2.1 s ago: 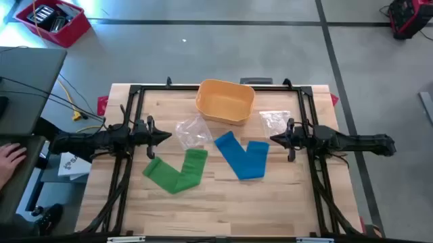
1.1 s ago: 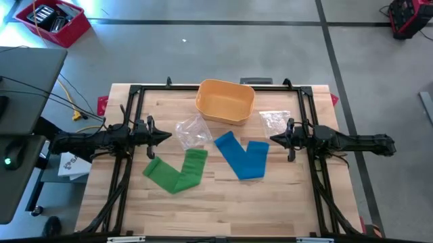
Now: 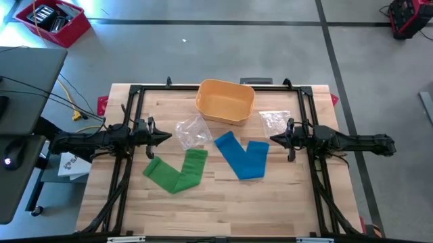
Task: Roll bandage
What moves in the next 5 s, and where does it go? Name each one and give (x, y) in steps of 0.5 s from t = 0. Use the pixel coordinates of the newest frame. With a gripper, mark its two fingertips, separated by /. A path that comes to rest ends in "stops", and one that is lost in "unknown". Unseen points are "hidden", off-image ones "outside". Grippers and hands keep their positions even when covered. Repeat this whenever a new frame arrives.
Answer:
robot's right gripper: (269, 138)/(269, 138) (272, 124)/(272, 124) (279, 125)/(279, 125) (259, 138)/(259, 138) (232, 148)/(232, 148) (239, 140)/(240, 135) (234, 141)/(235, 134) (229, 146)/(230, 139) (228, 152)/(228, 144) (227, 148)/(228, 140) (224, 146)/(226, 140)

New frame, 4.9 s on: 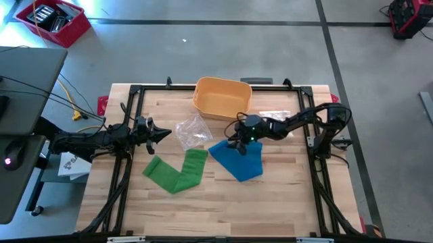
blue elastic bandage: (239, 160) (237, 159) (233, 157) (225, 151) (227, 149) (237, 150) (242, 161) (240, 157) stops
robot's left gripper: (172, 131)/(172, 131) (172, 131)/(172, 132) (172, 132)/(172, 132) (172, 130)/(172, 130) (184, 139)/(184, 139) (213, 149)/(213, 151) (218, 158)/(218, 164) (219, 154)/(220, 157) (223, 148)/(222, 151) (226, 151)/(226, 154) (227, 151)/(227, 152)
robot's right gripper: (226, 146)/(227, 140) (221, 146)/(223, 141) (220, 144)/(220, 143) (217, 140)/(217, 140) (226, 135)/(226, 135) (242, 141)/(242, 141) (247, 151)/(247, 151) stops

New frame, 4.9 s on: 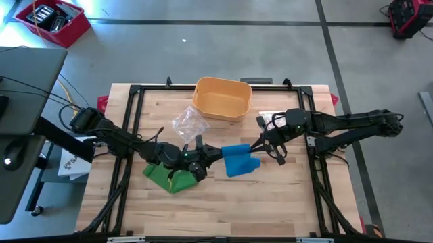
blue elastic bandage: (239, 160) (235, 145) (231, 138) (228, 133) (225, 127) (225, 132) (226, 138) (241, 148) (256, 151) (258, 151) (242, 156)
robot's left gripper: (227, 152)/(227, 153) (223, 143)/(223, 144) (217, 135)/(217, 135) (217, 139)/(217, 140) (207, 126)/(207, 127) (197, 117)/(197, 117) (189, 111)/(189, 111) (188, 112)/(188, 112) (201, 142)/(201, 142) (219, 161)/(219, 161) (221, 164)/(220, 165)
robot's right gripper: (247, 152)/(247, 152) (246, 146)/(243, 138) (247, 142)/(246, 132) (241, 140)/(242, 132) (247, 140)/(247, 139) (256, 163)/(256, 163) (266, 184)/(266, 184) (283, 198)/(283, 198) (296, 157)/(296, 157) (282, 153)/(282, 153) (254, 156)/(254, 156)

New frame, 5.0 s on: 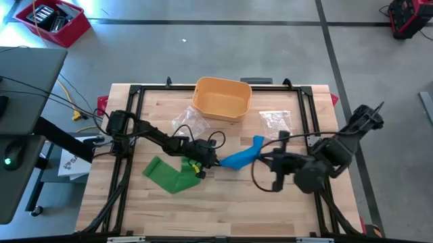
blue elastic bandage: (242, 156) (234, 154) (234, 163) (234, 171) (236, 178) (240, 178) (239, 152) (236, 139) (233, 142) (229, 156) (229, 163)
robot's left gripper: (221, 164)/(220, 165) (223, 162)/(222, 166) (223, 159)/(222, 163) (223, 160)/(222, 164) (222, 161)/(222, 161) (220, 161)/(220, 161) (219, 164)/(219, 164) (213, 171)/(213, 171) (210, 180)/(210, 180) (209, 185)/(209, 185) (213, 187)/(213, 187)
robot's right gripper: (254, 156)/(254, 156) (239, 151)/(239, 151) (239, 183)/(239, 183) (239, 188)/(239, 188) (244, 202)/(244, 202) (259, 214)/(259, 214) (244, 146)/(244, 146) (254, 96)/(254, 96) (251, 103)/(251, 103) (246, 128)/(247, 126) (248, 126)/(249, 119)

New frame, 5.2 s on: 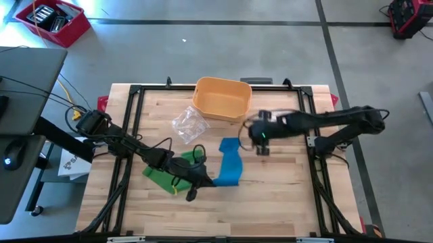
blue elastic bandage: (229, 163) (227, 157) (227, 156) (227, 157) (227, 157) (227, 157) (227, 158) (229, 156) (234, 167) (237, 170) (236, 158)
robot's left gripper: (216, 186)/(216, 186) (211, 170)/(211, 170) (210, 167)/(210, 167) (210, 168)/(210, 168) (210, 169)/(210, 169) (210, 170)/(210, 170) (212, 170)/(212, 170) (209, 164)/(208, 170) (210, 170)/(209, 177) (222, 169)/(221, 176) (229, 156)/(230, 163)
robot's right gripper: (252, 139)/(253, 131) (244, 177)/(244, 170) (233, 171)/(233, 163) (232, 173)/(232, 165) (233, 176)/(233, 168) (231, 175)/(231, 167) (231, 169)/(231, 167) (236, 165)/(236, 165) (247, 182)/(247, 182) (257, 165)/(257, 165) (253, 155)/(253, 155)

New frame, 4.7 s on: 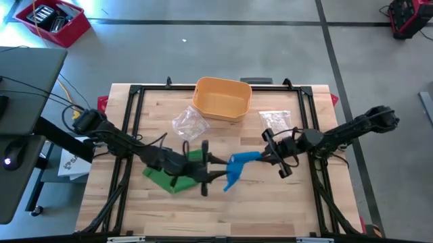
blue elastic bandage: (239, 166) (233, 153) (233, 153) (232, 153) (231, 153) (233, 153) (233, 153) (232, 155) (228, 154) (221, 147) (240, 153)
robot's left gripper: (231, 164)/(231, 171) (222, 153)/(223, 161) (226, 164)/(226, 172) (227, 150)/(229, 163) (229, 150)/(231, 162) (228, 144)/(231, 154) (231, 142)/(233, 153) (234, 148)/(234, 151) (231, 152)/(231, 152) (219, 140)/(219, 140) (237, 154)/(237, 154)
robot's right gripper: (255, 159)/(255, 159) (251, 153)/(251, 153) (251, 153)/(251, 153) (251, 151)/(251, 151) (250, 152)/(250, 152) (250, 152)/(250, 152) (250, 153)/(250, 153) (251, 153)/(251, 153) (250, 153)/(250, 150) (253, 162)/(252, 152) (262, 177)/(261, 167)

